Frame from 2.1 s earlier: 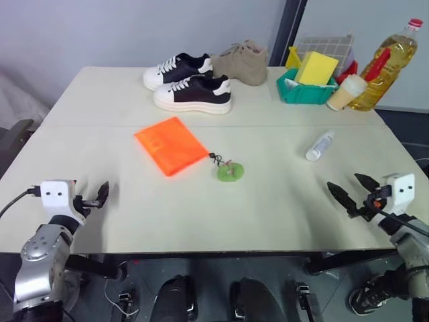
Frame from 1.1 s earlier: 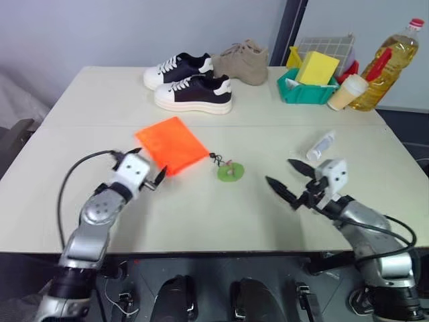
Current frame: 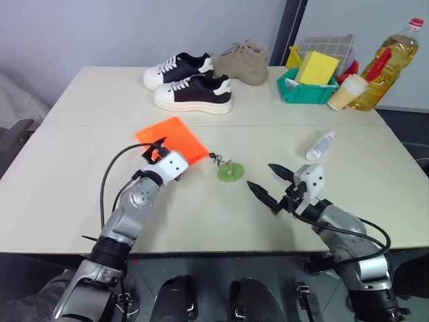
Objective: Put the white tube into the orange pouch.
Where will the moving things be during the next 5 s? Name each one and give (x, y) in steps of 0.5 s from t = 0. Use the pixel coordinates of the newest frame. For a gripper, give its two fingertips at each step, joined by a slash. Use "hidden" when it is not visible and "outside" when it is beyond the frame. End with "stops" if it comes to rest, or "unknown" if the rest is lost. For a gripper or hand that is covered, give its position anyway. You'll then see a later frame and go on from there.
white tube: (320, 146) (320, 146) (320, 146) (319, 146) (318, 146) (293, 155) (268, 164) (242, 172) (217, 177) (210, 167) hidden
orange drawstring pouch: (172, 146) (172, 144) (172, 145) (173, 145) (177, 150) (177, 150) (177, 150) (178, 150) (182, 152) (186, 156) (187, 160)
left gripper: (166, 137)/(184, 165) (158, 131)/(178, 160) (160, 140)/(177, 161) (172, 153)/(177, 158) (180, 154)/(184, 159) (182, 154)/(186, 159) (183, 154)/(187, 159) (184, 154)/(188, 158) (187, 155)/(191, 159) (197, 163)/(202, 166) (200, 177)/(206, 180)
right gripper: (247, 180)/(267, 164) (246, 181)/(267, 164) (246, 180)/(267, 163) (257, 172)/(279, 158) (306, 143)/(327, 139) (287, 159)/(303, 152) (268, 175)/(280, 166) (246, 189)/(255, 178) (221, 192)/(229, 181) (213, 178)/(220, 169) (206, 180)/(214, 166)

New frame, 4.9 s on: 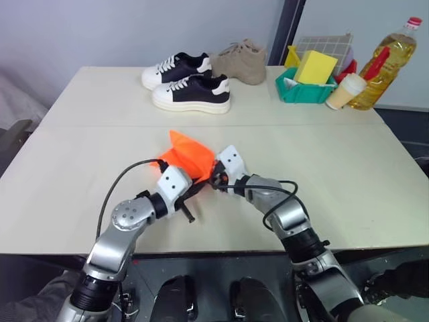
orange drawstring pouch: (186, 160) (189, 162) (186, 166) (187, 168) (187, 169) (189, 170) (189, 171) (189, 170) (189, 171) (185, 170) (185, 169)
green ring tag: hidden (229, 172) (230, 171) (231, 171) (236, 164) (248, 146) (252, 149) (264, 147) (253, 149) (231, 150) (226, 155)
left gripper: (202, 177)/(207, 180) (192, 176)/(200, 180) (173, 168)/(190, 189) (162, 166)/(178, 186) (167, 161)/(184, 180) (177, 145)/(195, 164) (197, 143)/(211, 163) (207, 147)/(219, 167) (216, 148)/(227, 170) (211, 154)/(223, 177) (209, 152)/(224, 179)
right gripper: (206, 178)/(212, 167) (204, 184)/(223, 161) (225, 184)/(242, 165) (229, 170)/(252, 158) (239, 161)/(248, 157) (253, 140)/(259, 136) (256, 144)/(262, 139) (270, 142)/(276, 137) (258, 143)/(264, 138) (236, 143)/(242, 137) (231, 148)/(237, 142)

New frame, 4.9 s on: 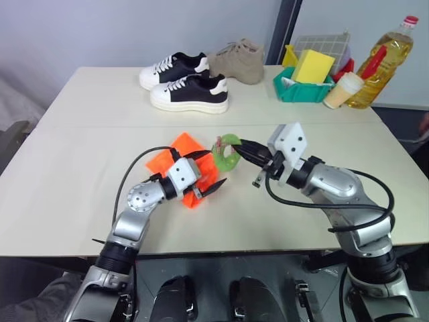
orange drawstring pouch: (184, 169) (188, 170) (190, 170) (192, 171) (193, 171) stops
green ring tag: (227, 152) (226, 168) (227, 179) (231, 184) (242, 199) (262, 197) (272, 190) (272, 191) (273, 190) (280, 180) (274, 154)
left gripper: (212, 151)/(227, 178) (199, 154)/(215, 179) (203, 150)/(214, 176) (217, 155)/(217, 184) (225, 159)/(223, 188) (218, 155)/(219, 184) (210, 152)/(215, 180) (211, 150)/(218, 178) (211, 149)/(219, 177) (212, 150)/(220, 177) (212, 148)/(222, 175)
right gripper: (231, 146)/(237, 140) (230, 160)/(235, 153) (231, 171)/(236, 164) (234, 176)/(238, 169) (243, 191)/(246, 184) (260, 193)/(263, 187) (266, 189)/(275, 175) (263, 191)/(276, 177) (263, 195)/(274, 183) (273, 188)/(281, 180) (268, 163)/(274, 158)

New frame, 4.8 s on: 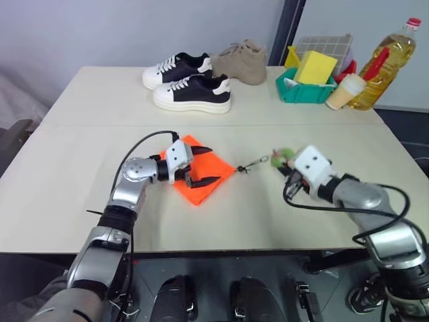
orange drawstring pouch: (197, 171) (194, 170) (191, 169) (189, 168) (188, 168) (187, 168) (187, 168) (187, 168) (187, 168) (189, 169) (192, 170)
green ring tag: (283, 158) (261, 149) (240, 139) (223, 131) (221, 131) (217, 133) (212, 136) (208, 139) (211, 139) (231, 133) (246, 134)
left gripper: (213, 150)/(221, 177) (211, 146)/(222, 171) (208, 143)/(224, 165) (206, 140)/(225, 158) (206, 144)/(231, 160) (204, 146)/(232, 159) (200, 147)/(229, 156) (198, 146)/(227, 154) (202, 147)/(229, 154) (209, 150)/(228, 160) (212, 146)/(226, 166)
right gripper: (277, 166)/(283, 161) (256, 159)/(262, 153) (234, 151)/(240, 145) (218, 144)/(224, 137) (216, 144)/(222, 137) (213, 146)/(218, 139) (208, 149)/(214, 142) (205, 151)/(210, 144) (207, 151)/(213, 144) (226, 145)/(232, 138) (240, 146)/(246, 140)

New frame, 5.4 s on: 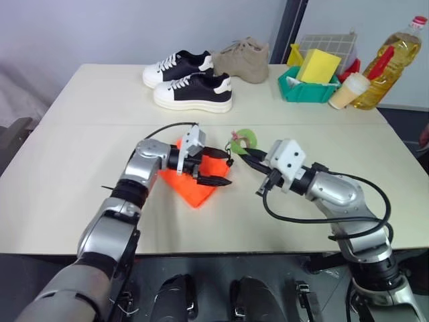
green ring tag: (243, 142) (240, 150) (236, 153) (234, 155) (234, 155) (238, 151) (253, 136) (258, 132) (260, 134) (262, 142) (252, 156)
left gripper: (231, 156)/(233, 182) (233, 158)/(237, 187) (230, 156)/(234, 186) (232, 149)/(235, 182) (230, 159)/(233, 177) (228, 165)/(229, 170) (221, 166)/(221, 172) (224, 171)/(223, 178) (217, 175)/(216, 182) (204, 181)/(205, 189) (171, 156)/(182, 170)
right gripper: (238, 155)/(243, 148) (235, 163)/(241, 156) (232, 166)/(237, 160) (230, 168)/(235, 162) (230, 168)/(235, 162) (234, 164)/(239, 157) (251, 145)/(255, 138) (256, 138)/(261, 131) (259, 138)/(263, 132) (265, 145)/(270, 138) (263, 164)/(276, 151)

